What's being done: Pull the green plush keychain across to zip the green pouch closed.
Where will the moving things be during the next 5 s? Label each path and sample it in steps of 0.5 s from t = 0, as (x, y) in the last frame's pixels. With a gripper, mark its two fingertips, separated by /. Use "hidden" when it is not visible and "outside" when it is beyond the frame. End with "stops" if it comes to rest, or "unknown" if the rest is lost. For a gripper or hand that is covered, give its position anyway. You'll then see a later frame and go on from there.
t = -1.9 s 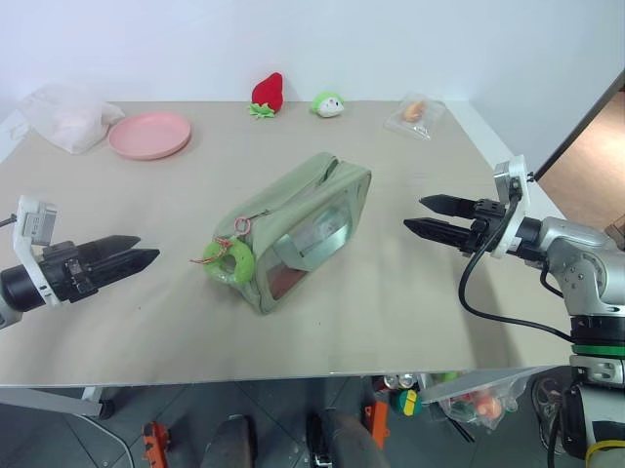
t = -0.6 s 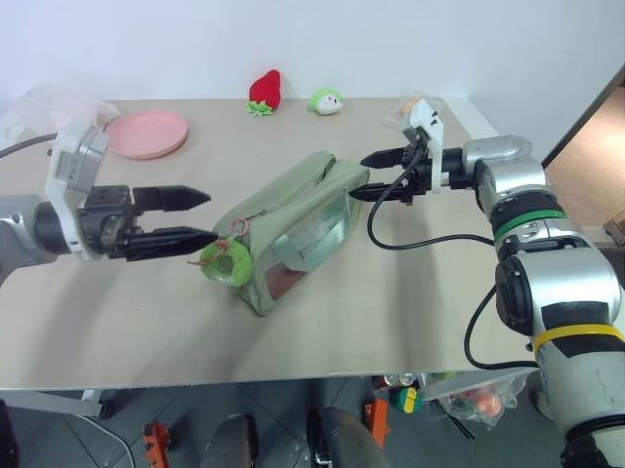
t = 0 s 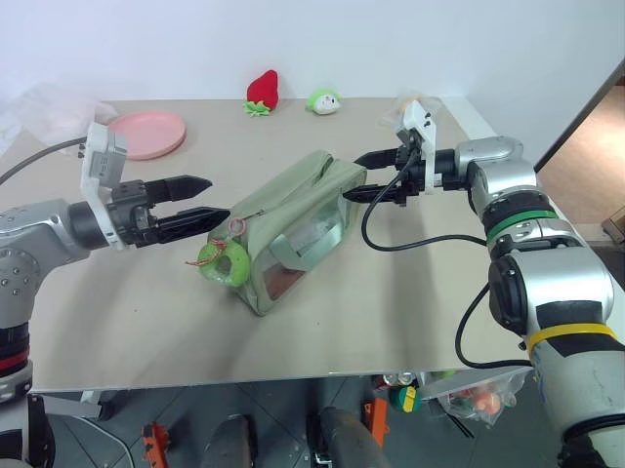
green zippered pouch: (288, 232) (288, 232) (291, 233) (301, 234) stops
green plush ring keychain: (224, 262) (224, 262) (223, 262) (217, 255) (224, 259) (222, 256) (221, 253) (222, 252) (223, 252) (224, 252) (220, 249)
right gripper: (353, 162)/(342, 195) (357, 164)/(347, 197) (342, 167)/(327, 205) (352, 181)/(335, 221) (369, 186)/(356, 231) (369, 185)/(356, 226) (369, 183)/(356, 220) (381, 182)/(367, 216) (395, 181)/(381, 210) (409, 179)/(395, 204) (397, 180)/(382, 199)

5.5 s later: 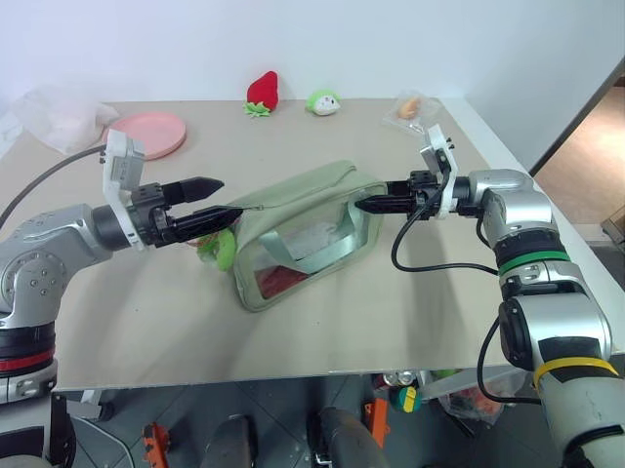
green zippered pouch: (304, 234) (307, 234) (270, 250) (261, 245) (261, 255) stops
green plush ring keychain: (217, 245) (217, 237) (177, 236) (170, 219) (164, 240) stops
left gripper: (225, 183)/(243, 210) (220, 183)/(240, 209) (144, 199)/(162, 224) (133, 214)/(150, 235) (139, 212)/(156, 235) (138, 220)/(154, 245) (137, 228)/(153, 254) (139, 232)/(150, 252) (151, 226)/(154, 239) (159, 221)/(160, 227) (172, 207)/(173, 213)
right gripper: (367, 188)/(355, 204) (375, 200)/(365, 209) (344, 240)/(334, 247) (342, 220)/(327, 240) (353, 229)/(347, 267) (351, 238)/(345, 265) (350, 246)/(343, 264) (349, 250)/(342, 259) stops

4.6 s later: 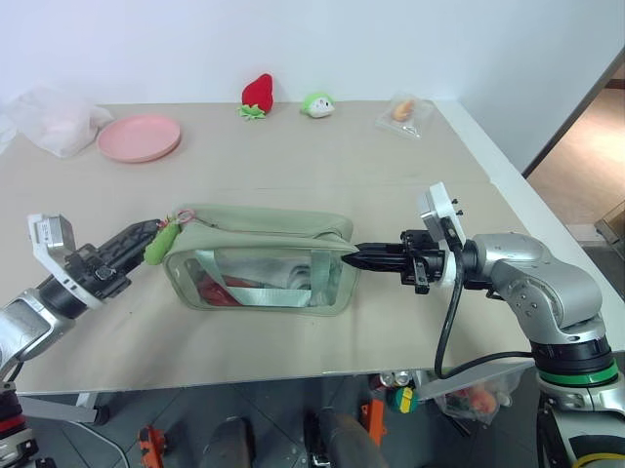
green plush ring keychain: (162, 242) (161, 244) (166, 230) (173, 204) (238, 208) (241, 213) stops
left gripper: (160, 220)/(161, 225) (175, 204)/(176, 210) (179, 163)/(180, 167) (176, 135)/(177, 139) (239, 136)/(240, 140) (226, 173)/(224, 178) (194, 193)/(196, 204) (186, 232)/(194, 248) (176, 256)/(191, 279) (181, 260)/(192, 274) (186, 263)/(193, 270)
right gripper: (349, 248)/(341, 257) (349, 247)/(341, 257) (349, 246)/(341, 256) (349, 246)/(341, 255) (348, 249)/(340, 258) (347, 250)/(339, 259) (348, 249)/(340, 259) (349, 248)/(342, 258) (351, 248)/(343, 257) (365, 230)/(359, 249) (380, 213)/(375, 241)

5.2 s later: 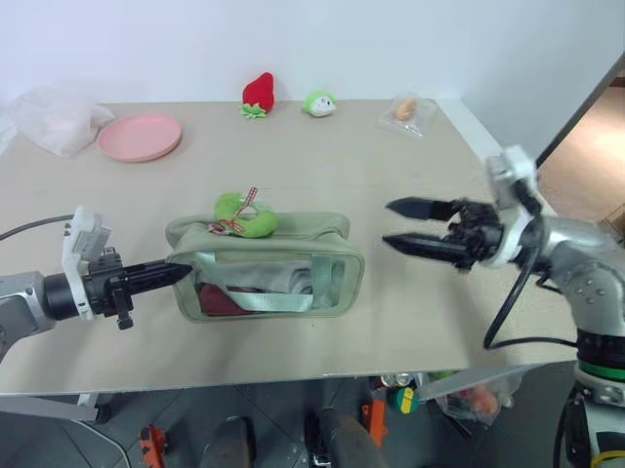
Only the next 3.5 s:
green zippered pouch: (265, 266) (268, 269) (271, 272) (271, 272) (278, 269) stops
green plush ring keychain: (245, 215) (251, 219) (252, 227) (251, 230) (322, 203) (377, 196) (381, 230) (377, 273)
left gripper: (187, 264)/(193, 268) (190, 267)/(196, 271) (191, 272)/(196, 277) (191, 273)/(197, 278) (198, 271)/(204, 276) (202, 268)/(209, 273) (201, 264)/(210, 270) (196, 259)/(214, 271)
right gripper: (386, 206)/(382, 238) (299, 179)/(300, 214) (255, 197)/(263, 233) (255, 214)/(256, 231) (328, 191)/(325, 202) (383, 183)/(378, 196) (386, 212)/(377, 232) (398, 223)/(382, 252)

